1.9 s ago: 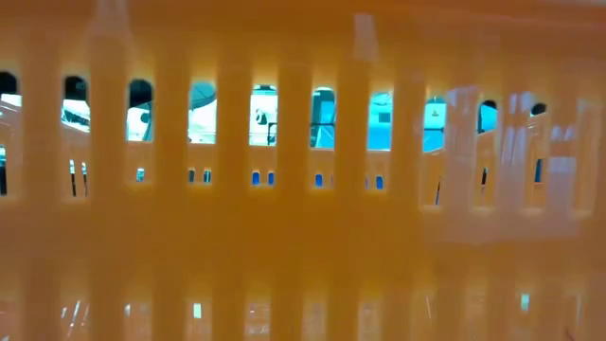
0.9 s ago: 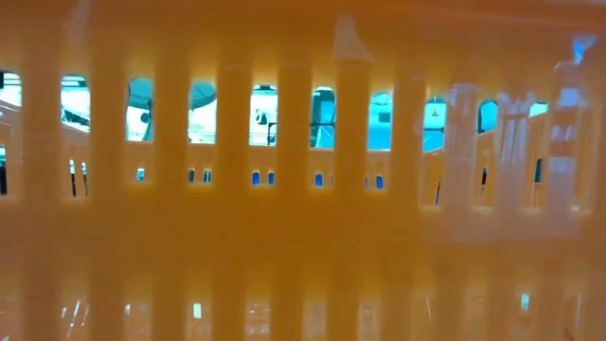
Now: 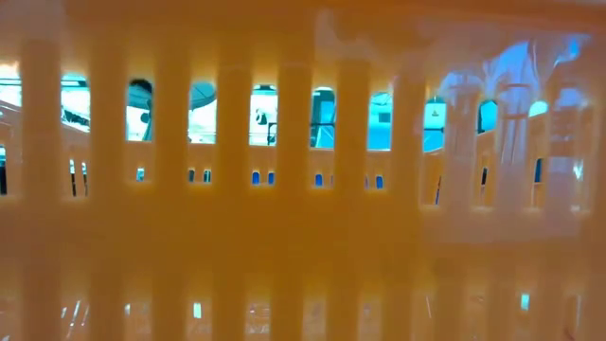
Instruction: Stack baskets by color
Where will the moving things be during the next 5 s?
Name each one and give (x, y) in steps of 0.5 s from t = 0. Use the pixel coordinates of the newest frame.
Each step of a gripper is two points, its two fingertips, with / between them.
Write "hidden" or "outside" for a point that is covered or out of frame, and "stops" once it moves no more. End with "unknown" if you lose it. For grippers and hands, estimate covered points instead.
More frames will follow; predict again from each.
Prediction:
left gripper: (151, 90)/(140, 85) (159, 131)/(146, 127) (160, 154)/(147, 151) (161, 165)/(148, 163) (162, 174)/(149, 172) (163, 183)/(150, 181) (198, 107)/(186, 102) outside outside outside outside

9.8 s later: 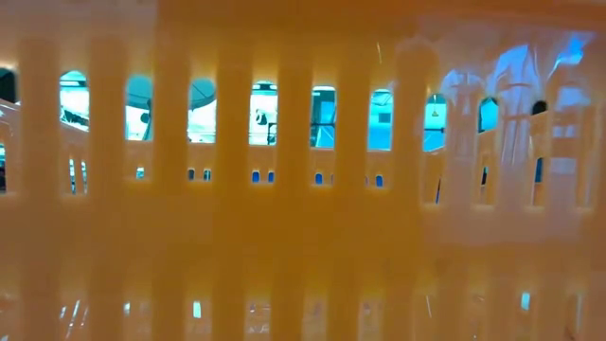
orange plastic basket: (303, 180) (303, 180) (303, 180) (303, 180) (303, 180) (303, 180) (303, 180) (301, 179) (353, 109) (450, 23) (483, 63)
left gripper: outside outside outside outside outside outside outside (218, 193)/(184, 189) (276, 118)/(265, 119) (377, 28)/(370, 32) (435, 67)/(430, 70)

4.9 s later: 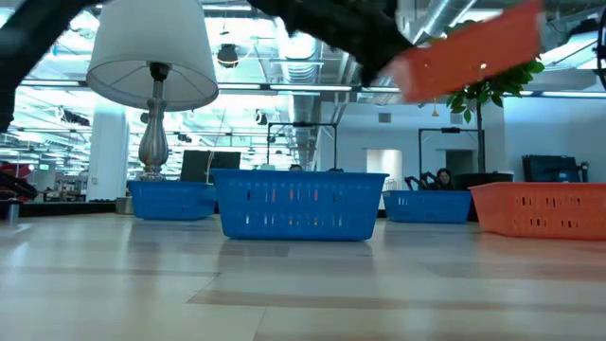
orange plastic basket: (470, 54) (538, 99) (542, 124) (536, 148) (534, 167) (537, 179) (539, 190) (539, 198) stops
orange plastic basket: (549, 210) (549, 210) (549, 210) (540, 210) stops
left gripper: (422, 59)/(418, 63) (486, 99)/(482, 102) (506, 121)/(502, 127) (497, 144)/(493, 149) (494, 162)/(488, 165) (499, 168)/(488, 171) (504, 170)/(488, 173) (441, 132)/(438, 126) (338, 97)/(344, 87) (311, 68)/(318, 52) (296, 50)/(304, 28)

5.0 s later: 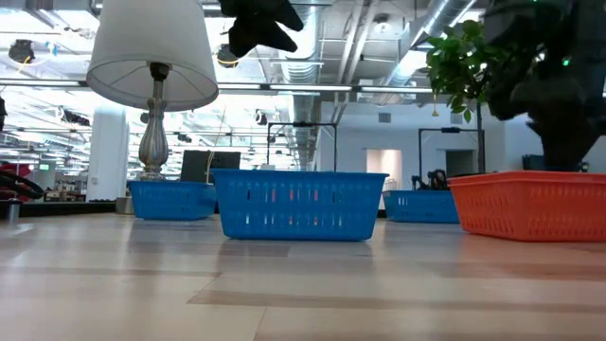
blue plastic basket: (173, 200) (173, 200) (173, 200) (173, 200) (173, 200) (173, 200) (180, 189) (190, 171) (208, 141) (252, 66) (306, 95)
left gripper: (296, 50)/(304, 28) (292, 50)/(298, 27) (285, 56)/(290, 33) (222, 109)/(226, 99) (190, 148)/(194, 144) (186, 180)/(190, 175) (190, 185)/(193, 180) (196, 172)/(200, 168) (205, 145)/(210, 142) (220, 67)/(230, 63) (231, 113)/(240, 109)
right gripper: (557, 190)/(564, 190) (574, 207)/(581, 207) (579, 186)/(586, 186) (535, 102)/(546, 103) (498, 58)/(510, 60) (502, 48)/(514, 51) (514, 40)/(526, 43) (525, 33)/(538, 37) (536, 28)/(548, 32) (544, 33)/(556, 37) (528, 43)/(541, 45)

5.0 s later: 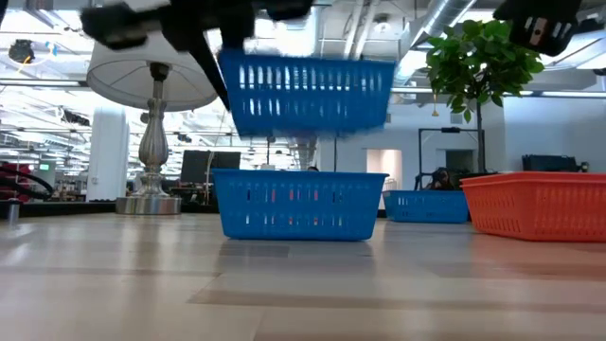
blue plastic basket: (306, 95) (316, 127) (302, 158) (297, 182) (297, 196) stops
left gripper: (231, 113)/(240, 109) (242, 142)/(250, 138) (226, 162)/(235, 158) (220, 161)/(242, 158) (193, 129)/(237, 129) (86, 73)/(120, 88) (0, 71)/(0, 59) outside outside outside outside
right gripper: (528, 43)/(541, 45) (526, 45)/(539, 48) (526, 48)/(539, 51) (526, 49)/(538, 52) (525, 46)/(537, 49) (523, 41)/(535, 45) (522, 40)/(534, 44) (520, 39)/(532, 44) (519, 39)/(531, 44) (531, 34)/(543, 39) (548, 25)/(560, 30)

